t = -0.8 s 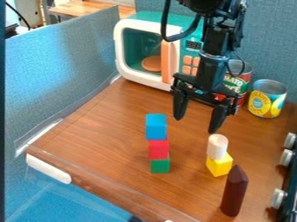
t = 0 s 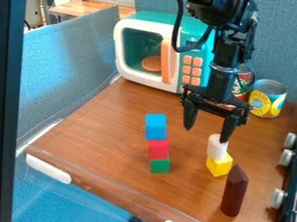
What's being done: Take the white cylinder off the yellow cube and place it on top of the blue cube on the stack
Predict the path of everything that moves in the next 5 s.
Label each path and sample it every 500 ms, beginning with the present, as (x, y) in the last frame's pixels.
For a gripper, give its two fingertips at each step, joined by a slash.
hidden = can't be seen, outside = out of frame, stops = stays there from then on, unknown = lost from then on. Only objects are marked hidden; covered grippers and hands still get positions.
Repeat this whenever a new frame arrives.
white cylinder: (217, 147) (217, 147) (217, 147) (216, 147) (209, 142) (196, 128) (184, 118) (170, 112) (157, 106) (148, 110) (149, 109)
black robot gripper: (188, 129)/(223, 143) (193, 135)/(227, 148) (197, 141)/(231, 154) (200, 145)/(228, 156) (196, 142)/(219, 150) (181, 130)/(208, 137) (168, 120)/(195, 126) (155, 115)/(181, 120) (142, 109)/(168, 114) (134, 112)/(159, 116) (136, 112)/(159, 115)

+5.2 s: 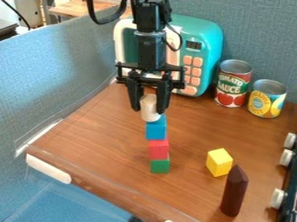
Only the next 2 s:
white cylinder: (150, 108) (153, 108) (156, 109) (157, 110) (157, 112)
black robot gripper: (137, 111)/(160, 114) (139, 111)/(162, 114) (142, 112)/(166, 115) (143, 113)/(168, 116) (141, 114)/(170, 118)

